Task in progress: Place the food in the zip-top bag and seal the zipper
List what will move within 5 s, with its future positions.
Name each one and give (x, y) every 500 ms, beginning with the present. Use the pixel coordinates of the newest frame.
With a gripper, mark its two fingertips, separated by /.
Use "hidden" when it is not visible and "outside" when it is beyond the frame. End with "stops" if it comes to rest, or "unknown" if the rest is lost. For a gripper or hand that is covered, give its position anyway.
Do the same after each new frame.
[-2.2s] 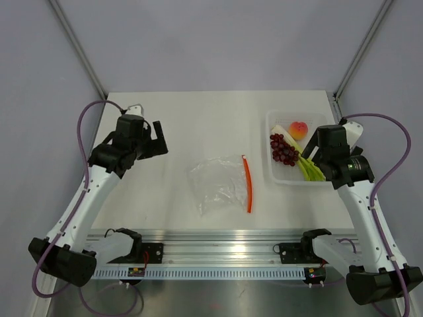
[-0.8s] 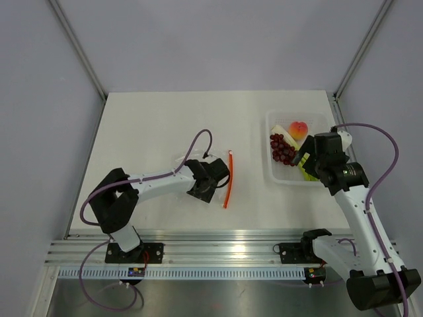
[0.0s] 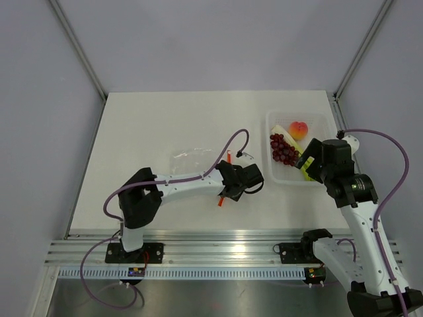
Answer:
clear zip-top bag with orange zipper: (198, 175) (196, 174) (193, 172) (197, 170) (204, 168) (205, 169) (203, 172) (201, 172) (203, 173) (207, 177) (207, 177)
robot's left gripper: (214, 182)/(229, 191) (217, 180)/(227, 186) (218, 180)/(218, 180) (224, 169)/(224, 169) (227, 174)/(227, 174) (228, 173)/(228, 173) (228, 174)/(228, 174) (227, 173)/(227, 173) (223, 172)/(225, 173) (220, 172)/(229, 173) (219, 172)/(225, 173)
robot's right gripper: (299, 160)/(321, 173) (298, 161)/(320, 174) (296, 161)/(317, 174) (267, 160)/(286, 168) (241, 154)/(254, 162) (239, 155)/(251, 163) (233, 156)/(245, 163) (227, 157)/(236, 164) (231, 165)/(231, 165) stops

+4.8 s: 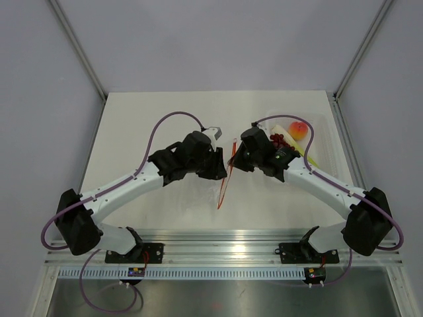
clear zip-top bag with orange zipper: (206, 177) (208, 177) (210, 171) (210, 170) (209, 169) (207, 166) stops
robot's left gripper: (219, 173)/(226, 174) (222, 174)/(227, 175) (213, 165)/(213, 165) (212, 154)/(212, 154) (214, 159)/(214, 159) (214, 156)/(214, 156) (216, 153)/(216, 153) stops
robot's right gripper: (230, 163)/(230, 163) (230, 164)/(230, 164) (238, 164)/(238, 164) (242, 169)/(242, 169) (240, 162)/(254, 166) (288, 134)/(302, 140) (282, 123)/(294, 126) (274, 129)/(287, 128) (278, 133)/(283, 133) (284, 129)/(284, 129) (281, 126)/(294, 126)

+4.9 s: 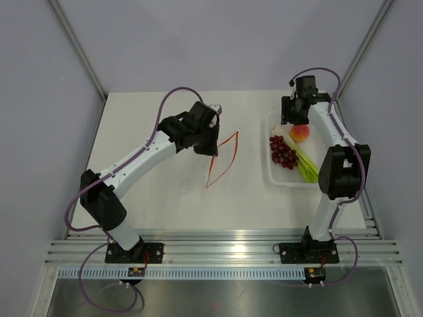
clear zip-top bag with orange zipper: (208, 164) (207, 163) (207, 163) (207, 163) (207, 163) (206, 163) (206, 163) (206, 163) (212, 162) (220, 161) (225, 157)
green celery bunch: (299, 156) (299, 156) (298, 156) (297, 157) (298, 157) (299, 158) (299, 158) (299, 159) (307, 154) (309, 137) (278, 123)
robot's left gripper: (217, 154)/(217, 154) (217, 155)/(217, 155) (217, 155)/(217, 155) (217, 155)/(217, 155) (217, 155)/(217, 155) (217, 155)/(217, 155) (216, 155)/(216, 155) (217, 155)/(217, 155) (219, 151)/(219, 151) (228, 152)/(228, 152) (232, 144)/(232, 144)
robot's right gripper: (283, 124)/(294, 124) (274, 134)/(289, 134) (275, 137)/(285, 137) (283, 134)/(283, 134) (297, 117)/(298, 118) (308, 126)/(310, 128) (301, 124)/(314, 133) (304, 130)/(312, 135) (323, 119)/(328, 122) (336, 91)/(342, 97) (293, 84)/(299, 91)

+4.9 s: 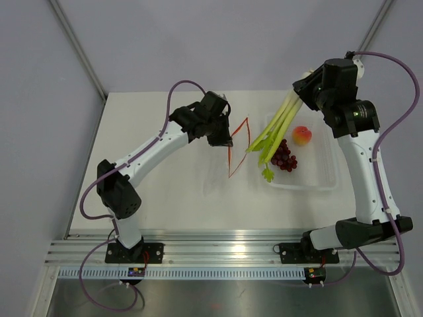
clear zip-top bag with orange zipper: (225, 157) (224, 157) (224, 156) (224, 154) (223, 153) (223, 154) (223, 155) (224, 156) (221, 155) (215, 154) (214, 157)
green celery bunch: (280, 125) (269, 114) (262, 118) (259, 126) (257, 130) (256, 133) (256, 135) (259, 135) (251, 138) (238, 141) (237, 145)
robot's left gripper: (232, 144)/(232, 144) (232, 145)/(232, 145) (232, 143)/(232, 143) (231, 138)/(231, 138) (229, 138)/(229, 138) (228, 136)/(228, 136) (228, 136)/(228, 136) (226, 137)/(226, 137) (226, 138)/(226, 138) (228, 139)/(228, 139) (229, 141)/(229, 141)
robot's right gripper: (296, 85)/(302, 91) (286, 74)/(291, 82) (285, 81)/(289, 88) (285, 93)/(289, 100) (283, 94)/(288, 101) (283, 96)/(288, 102) (284, 98)/(290, 104) (285, 99)/(291, 104) (276, 101)/(281, 107) (254, 108)/(260, 113) (257, 113)/(262, 119)

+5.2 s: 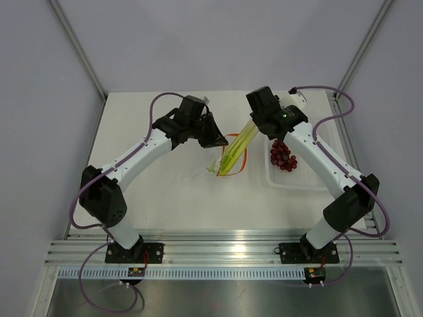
clear zip-top bag with orange zipper: (214, 158) (213, 159) (213, 156) (216, 160) (214, 159) (214, 158) (215, 158) (215, 160) (221, 166) (227, 165) (230, 164)
green celery bunch: (238, 147) (238, 149) (238, 149) (244, 148) (242, 149) (243, 151) (245, 151) (242, 154) (245, 151) (247, 151) (248, 155)
robot's left gripper: (227, 143)/(227, 143) (227, 143)/(227, 143) (228, 139)/(228, 139) (227, 142)/(227, 142) (230, 143)/(230, 143) (231, 143)/(231, 143) (233, 144)/(233, 144) (236, 145)/(236, 145) (236, 152)/(236, 152) (242, 148)/(242, 148) (246, 145)/(246, 145)
robot's right gripper: (259, 115)/(264, 121) (260, 117)/(265, 123) (257, 121)/(262, 127) (273, 115)/(277, 122) (266, 123)/(270, 130) (268, 124)/(272, 131) (274, 127)/(276, 134) (265, 131)/(268, 137) (272, 127)/(275, 134) (277, 124)/(279, 131) (269, 130)/(273, 136)

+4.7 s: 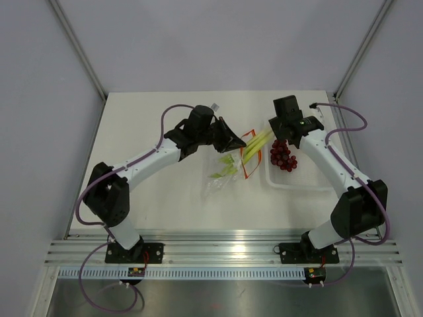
clear zip-top bag with orange zipper: (230, 162) (230, 167) (238, 165) (247, 154) (235, 148) (225, 139) (248, 144) (246, 139) (243, 137) (241, 137) (234, 137)
green celery bunch: (247, 152) (248, 158) (245, 164) (251, 162) (240, 156) (230, 148) (255, 157) (248, 153) (246, 151) (247, 151) (241, 151)
robot's left gripper: (245, 144)/(245, 144) (247, 147)/(247, 147) (252, 140)/(252, 140) (252, 126)/(252, 126) (254, 121)/(254, 121) (254, 120)/(254, 120) (253, 120)/(253, 120) (252, 122)/(252, 122) stops
robot's right gripper: (274, 124)/(277, 131) (267, 128)/(272, 134) (260, 132)/(265, 137) (260, 129)/(270, 136) (273, 111)/(288, 119) (260, 126)/(273, 132) (281, 145)/(294, 154) (269, 165)/(281, 174) (261, 157)/(272, 164) (259, 151)/(271, 157) (255, 153)/(261, 157)

